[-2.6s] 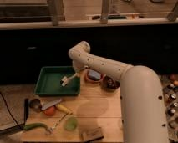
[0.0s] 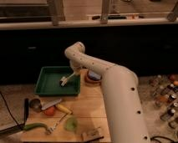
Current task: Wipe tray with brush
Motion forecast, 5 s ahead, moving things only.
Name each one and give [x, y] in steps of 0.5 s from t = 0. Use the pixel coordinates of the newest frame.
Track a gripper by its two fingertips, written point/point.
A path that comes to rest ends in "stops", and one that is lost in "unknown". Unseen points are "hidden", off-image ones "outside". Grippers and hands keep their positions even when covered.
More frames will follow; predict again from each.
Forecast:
white dish brush with black bristles: [70, 77] [70, 77] [68, 80] [71, 77] [71, 75] [64, 78] [69, 80] [73, 77] [70, 76] [66, 81] [74, 77]
white robot gripper: [77, 75]/[75, 72] [77, 75]/[75, 72] [76, 77]/[73, 74] [78, 75]/[75, 72] [78, 73]/[75, 70] [71, 74]/[68, 72] [75, 76]/[72, 74] [79, 74]/[76, 71] [76, 72]/[74, 70] [73, 76]/[70, 74] [80, 74]/[77, 71]

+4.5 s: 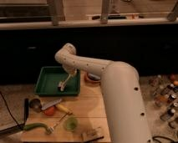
white dish brush with black bristles: [66, 81] [74, 77] [71, 75] [69, 78] stops
white robot gripper: [73, 76]/[70, 74] [80, 74]/[77, 71] [78, 71]/[75, 69] [75, 74]/[71, 72] [76, 75]/[73, 72] stops

